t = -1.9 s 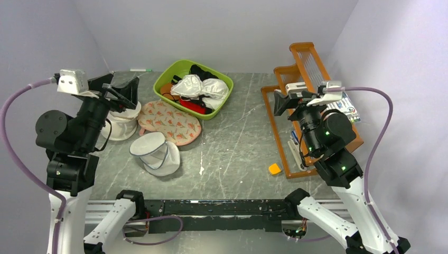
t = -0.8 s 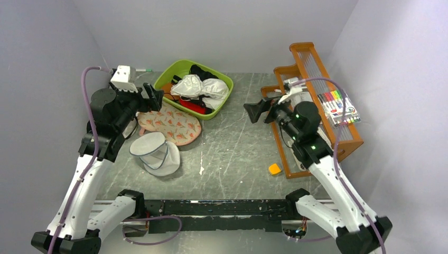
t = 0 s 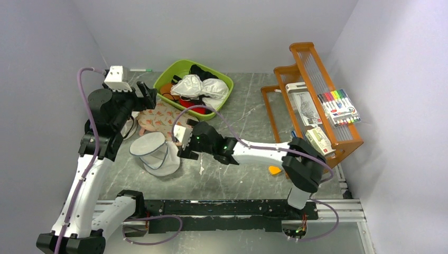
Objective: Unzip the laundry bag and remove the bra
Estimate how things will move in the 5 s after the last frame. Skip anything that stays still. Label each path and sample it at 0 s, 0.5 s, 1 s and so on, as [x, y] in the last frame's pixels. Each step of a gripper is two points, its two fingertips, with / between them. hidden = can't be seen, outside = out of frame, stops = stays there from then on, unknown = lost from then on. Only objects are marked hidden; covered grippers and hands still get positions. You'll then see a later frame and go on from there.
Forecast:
peach floral laundry bag: [169, 123] [169, 123] [171, 123] [175, 133] [197, 141] [205, 135] [209, 138] [203, 158] [203, 159] [203, 159] [200, 162]
robot's left gripper: [135, 89]/[156, 89] [135, 89]/[156, 89] [136, 91]/[157, 91] [137, 91]/[157, 91] [141, 90]/[161, 92] [147, 90]/[165, 92] [147, 90]/[165, 92] [156, 104]/[172, 104] [179, 155]/[193, 151] [182, 153]/[199, 150] [198, 141]/[215, 141]
robot's right gripper: [185, 149]/[192, 128] [187, 150]/[186, 131] [185, 140]/[185, 138] [191, 149]/[192, 148] [210, 155]/[211, 155] [222, 151]/[222, 151] [212, 167]/[219, 154] [211, 145]/[226, 136] [211, 152]/[222, 147] [216, 165]/[224, 161] [204, 177]/[214, 170]

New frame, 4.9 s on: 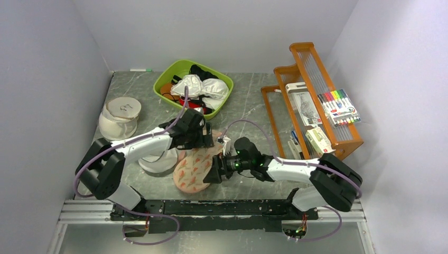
peach floral laundry bag: [199, 162] [201, 159] [201, 157] [201, 156] [201, 155] [201, 155] [201, 155] [200, 153] [203, 150] stops
white mesh bag with grey trim: [153, 153] [152, 154] [148, 151] [146, 148] stops
robot's left gripper: [197, 146]/[213, 146] [187, 148]/[204, 148] [194, 175]/[210, 174] [173, 160]/[191, 156] [192, 147]/[207, 150] [223, 155]/[234, 172] [223, 162]/[229, 178] [220, 158]/[224, 165] [224, 150]/[224, 150] [220, 147]/[220, 147] [218, 146]/[218, 146]
robot's right gripper: [204, 180]/[211, 174] [218, 157]/[231, 151] [212, 142]/[222, 139] [208, 166]/[217, 162] [229, 138]/[244, 131] [251, 131]/[270, 123] [270, 133]/[290, 124] [266, 130]/[286, 123] [258, 130]/[277, 124] [240, 148]/[249, 145] [230, 149]/[234, 146]

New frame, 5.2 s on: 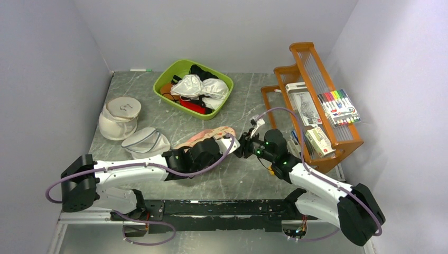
peach floral laundry bag: [202, 149] [201, 147] [201, 147] [202, 148] [204, 151] [202, 157] [200, 160] [200, 152] [204, 149] stops
white mesh bag with grey trim: [146, 145] [146, 145] [146, 145] [146, 145] [146, 145] [146, 145] [146, 145] [149, 138] [151, 135] stops
robot's left gripper: [218, 146]/[218, 146] [217, 145]/[217, 145] [217, 145]/[217, 145] [219, 147]/[219, 147] [216, 143]/[222, 154] [218, 149]/[228, 165] [208, 166]/[221, 172] [193, 162]/[210, 164] [199, 152]/[213, 158] [217, 167]/[225, 176] [215, 165]/[223, 172]
robot's right gripper: [227, 146]/[231, 144] [226, 145]/[227, 144] [230, 144]/[231, 144] [237, 139]/[238, 138] [237, 153]/[237, 153] [232, 161]/[232, 161] [234, 162]/[235, 162] [234, 168]/[234, 167] [227, 173]/[227, 173] [226, 169]/[227, 169] [227, 169]/[227, 169]

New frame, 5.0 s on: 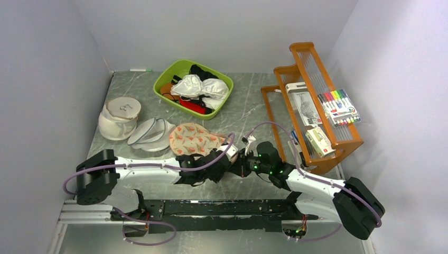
robot's left gripper: [216, 166]/[223, 172] [216, 169]/[216, 169] [211, 172]/[212, 173] [209, 168]/[212, 170] [214, 167]/[223, 175] [214, 170]/[220, 175] [213, 171]/[213, 171] [211, 171]/[211, 171] [211, 164]/[223, 172] [213, 166]/[225, 174] [209, 171]/[221, 178]
robot's right gripper: [227, 169]/[227, 169] [233, 162]/[234, 162] [234, 157]/[234, 157] [232, 171]/[233, 170] [226, 175]/[227, 175] [224, 174]/[224, 173] [227, 169]/[228, 169] [232, 158]/[233, 158] [229, 167]/[229, 167] [224, 172]/[224, 172] [223, 173]/[223, 173]

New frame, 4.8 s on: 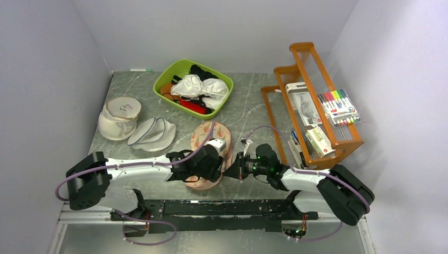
robot's left gripper: [211, 170]/[220, 175] [211, 173]/[220, 178] [212, 172]/[223, 179] [214, 176]/[221, 181] [211, 177]/[212, 178] [206, 178]/[207, 178] [197, 175]/[207, 180] [203, 166]/[218, 177] [216, 158]/[229, 169] [220, 159]/[225, 162] [218, 163]/[220, 164]
robot's right gripper: [223, 173]/[223, 173] [222, 174]/[223, 173] [223, 174]/[223, 174] [222, 173]/[222, 173] [226, 168]/[226, 168] [235, 152]/[235, 152] [232, 160]/[233, 160] [231, 161]/[231, 161] [229, 162]/[229, 162] [227, 164]/[227, 164] [226, 165]/[227, 165]

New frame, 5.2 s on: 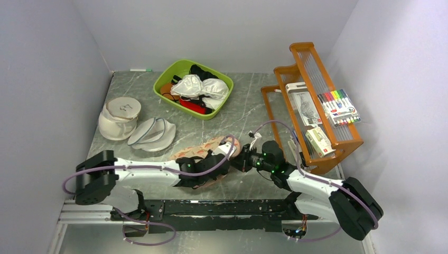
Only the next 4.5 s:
peach floral laundry bag: [205, 161] [200, 160] [201, 157] [202, 156] [202, 156] [202, 155] [202, 154] stops
robot's left gripper: [217, 164]/[217, 164] [212, 166]/[212, 166] [204, 160]/[208, 162] [206, 166]/[218, 175] [212, 165]/[225, 176] [191, 165]/[207, 173] [212, 167]/[222, 175] [218, 169]/[219, 170] [215, 170]/[215, 170] [211, 170]/[211, 170]
robot's right gripper: [228, 162]/[228, 162] [240, 154]/[240, 154] [229, 168]/[229, 168] [223, 171]/[223, 170] [224, 169]/[225, 168] [226, 170]/[226, 170] [226, 169]/[226, 169] [226, 170]/[227, 170] [233, 163]/[234, 163] [235, 157]/[235, 157]

